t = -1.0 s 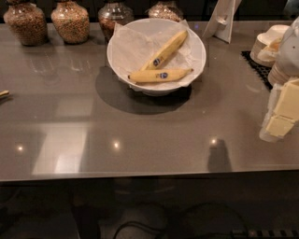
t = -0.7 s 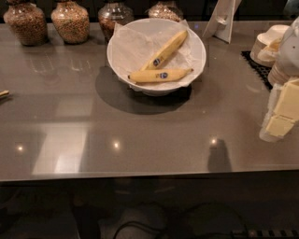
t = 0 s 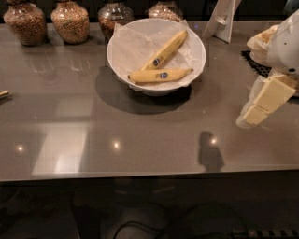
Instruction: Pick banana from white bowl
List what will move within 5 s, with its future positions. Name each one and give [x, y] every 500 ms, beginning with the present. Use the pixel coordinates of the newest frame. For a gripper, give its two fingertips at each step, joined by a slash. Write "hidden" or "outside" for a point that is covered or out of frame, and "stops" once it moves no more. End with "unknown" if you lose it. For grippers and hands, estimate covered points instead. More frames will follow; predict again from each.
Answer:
robot gripper: [240, 124]/[249, 43] [211, 102]/[227, 27] [185, 85]/[203, 14] [174, 80]/[191, 11] [172, 77]/[186, 10] [169, 76]/[175, 19] [164, 69]/[166, 38] [162, 70]/[163, 52] [159, 79]/[159, 59] [159, 81]/[159, 62] [159, 83]/[160, 64]

